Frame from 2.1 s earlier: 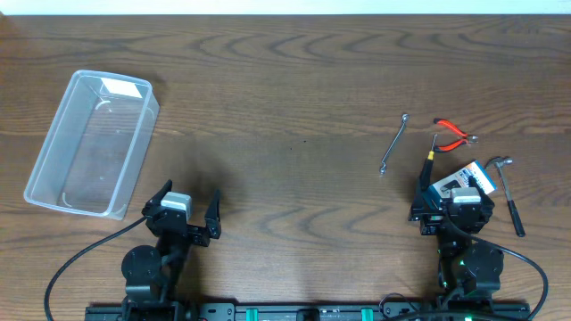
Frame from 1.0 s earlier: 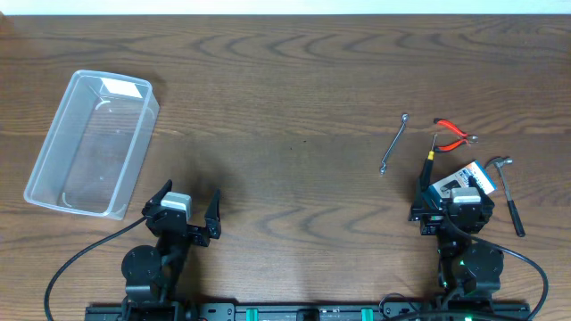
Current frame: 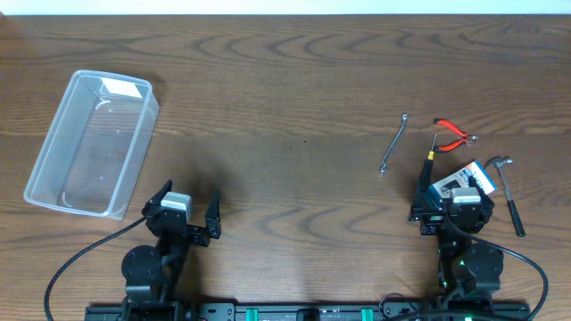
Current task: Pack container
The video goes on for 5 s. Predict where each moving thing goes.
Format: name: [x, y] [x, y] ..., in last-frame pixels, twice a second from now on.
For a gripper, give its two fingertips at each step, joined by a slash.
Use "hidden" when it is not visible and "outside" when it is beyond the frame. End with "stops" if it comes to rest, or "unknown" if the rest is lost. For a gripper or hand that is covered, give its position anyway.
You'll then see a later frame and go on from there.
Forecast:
clear plastic container: [92, 144] [92, 144] [92, 144] [92, 144] [92, 144] [94, 144] [132, 147] [178, 145] [208, 143] stops
robot's left gripper: [178, 181]/[218, 191] [175, 180]/[214, 184] [138, 129]/[180, 117] [98, 112]/[147, 90] [89, 105]/[114, 82] [123, 128]/[138, 115] [179, 128]/[197, 120] [235, 150]/[254, 148] [242, 153]/[262, 159] [121, 113]/[156, 106] [76, 169]/[103, 148]
robot's right gripper: [417, 180]/[467, 178] [410, 175]/[457, 172] [410, 140]/[458, 134] [395, 143]/[439, 141] stops

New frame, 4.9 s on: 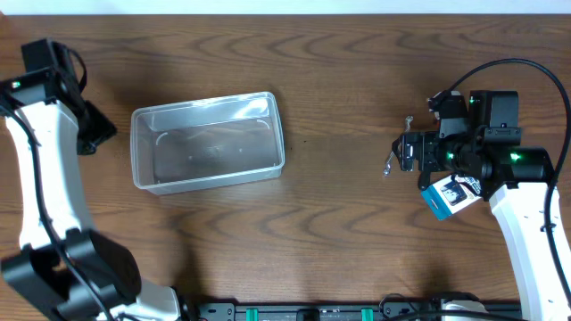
clear plastic container: [208, 143] [208, 143] [239, 139] [280, 136] stops
robot's left gripper: [72, 159]/[101, 139] [101, 165]/[127, 146] [137, 147]/[164, 136] [174, 131]/[204, 126] [142, 118]/[184, 109] [98, 110]/[151, 98] stops
robot's right gripper: [394, 146]/[436, 143] [393, 146]/[436, 143] [393, 146]/[436, 143] [395, 146]/[438, 143] [410, 145]/[456, 148] [507, 160]/[547, 197] [487, 175]/[508, 217] [474, 161]/[498, 199] [458, 171]/[485, 205] [460, 169]/[487, 203] [447, 170]/[475, 201]

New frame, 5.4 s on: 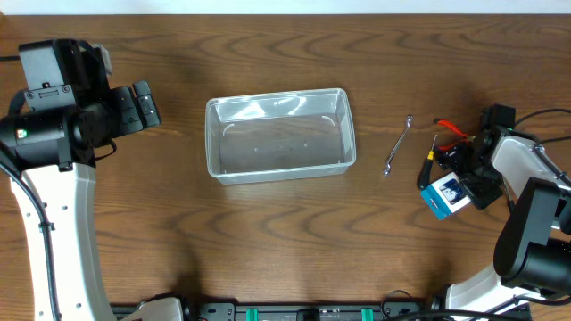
blue and white box: [457, 190] [452, 187] [452, 187] [421, 139] [390, 90] [361, 87] [334, 115] [306, 143] [306, 154] [310, 158] [310, 158]
robot's left gripper: [101, 113]/[152, 100] [101, 113]/[152, 100] [101, 113]/[152, 100] [101, 113]/[152, 100] [101, 113]/[152, 100] [87, 121]/[140, 107] [87, 123]/[140, 108] [87, 125]/[140, 111] stops
robot's right gripper: [446, 170]/[473, 202] [448, 173]/[469, 198] [448, 174]/[469, 197] [449, 178]/[472, 201] [413, 77]/[447, 78] [301, 100]/[318, 67] [281, 149]/[286, 122] [291, 159]/[297, 134] [297, 167]/[303, 142] [299, 173]/[308, 139] [328, 90]/[372, 75]

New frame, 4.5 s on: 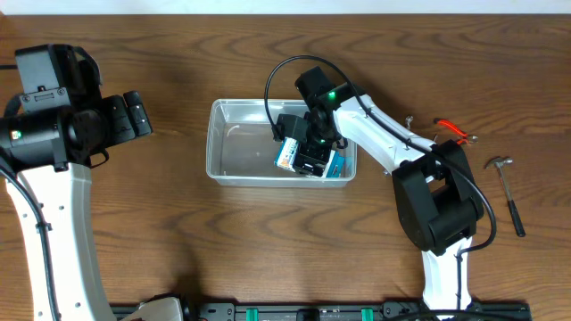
small silver wrench: [398, 145] [398, 145] [398, 145] [398, 145] [397, 145] [396, 144] [396, 144] [375, 138] [341, 130] [307, 121] [299, 129]
robot's right gripper: [299, 173]/[308, 139] [328, 90]/[372, 75] [394, 83]/[434, 102] [385, 122]/[420, 141] [381, 132]/[415, 151] [388, 135]/[408, 147] [394, 139]/[401, 143] [398, 140]/[398, 140] [368, 69]/[368, 69] [295, 115]/[295, 115] [291, 149]/[292, 147]

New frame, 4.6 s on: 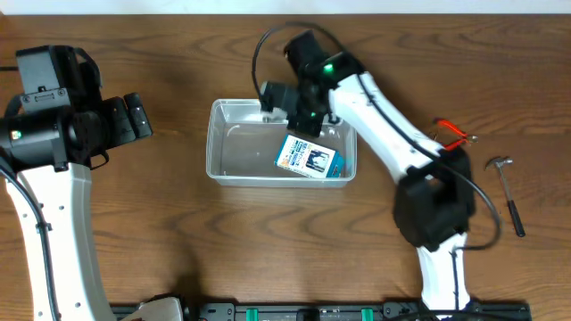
small silver wrench: [301, 119] [299, 131] [297, 142] [295, 149] stops
black and yellow screwdriver: [423, 165] [423, 165] [423, 165] [423, 165] [423, 165] [422, 164] [417, 162] [416, 161] [411, 151] [368, 155] [317, 163]
robot's right gripper: [294, 127]/[294, 127] [290, 151]/[292, 144] [316, 91]/[354, 65] [420, 108]/[460, 127] [402, 141]/[438, 158] [407, 146]/[436, 160] [414, 154]/[426, 160] [417, 155]/[419, 156] [411, 146]/[414, 147] [346, 83]/[349, 82] [279, 139]/[280, 137]

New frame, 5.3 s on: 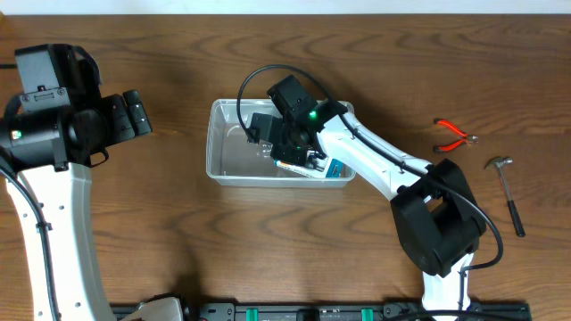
black and yellow screwdriver: [285, 168] [283, 178] stops
red-handled pliers: [455, 136] [455, 136] [455, 136] [455, 136] [455, 136] [455, 136] [455, 136] [452, 133] [450, 134] [397, 127] [331, 118]
robot's right gripper: [277, 156]/[281, 139] [315, 80]/[354, 50] [441, 95]/[473, 126] [431, 122]/[457, 153] [443, 133]/[470, 163] [438, 128]/[466, 155] [441, 135]/[461, 154] [447, 142]/[454, 149] [449, 144]/[452, 146] [438, 134]/[441, 135] [337, 77]/[339, 75]

